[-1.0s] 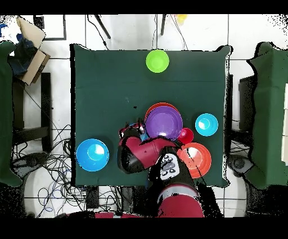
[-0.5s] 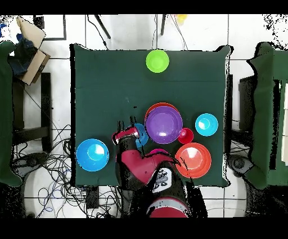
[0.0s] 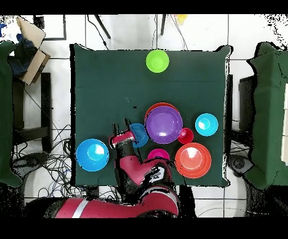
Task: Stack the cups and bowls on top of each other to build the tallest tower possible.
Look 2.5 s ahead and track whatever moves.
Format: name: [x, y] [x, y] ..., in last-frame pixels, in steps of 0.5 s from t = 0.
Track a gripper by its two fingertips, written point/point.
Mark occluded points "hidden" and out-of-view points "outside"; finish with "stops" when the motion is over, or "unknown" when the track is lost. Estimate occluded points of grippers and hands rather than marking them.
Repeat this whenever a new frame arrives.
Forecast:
translucent blue cup: [136, 135] [136, 135] [136, 135] [135, 137] [132, 142] [130, 139]
gripper: [115, 123]/[123, 120] [130, 140]/[138, 137] [131, 142]/[139, 140] [130, 142]/[137, 140] [120, 144]/[128, 141] [117, 144]/[125, 140]

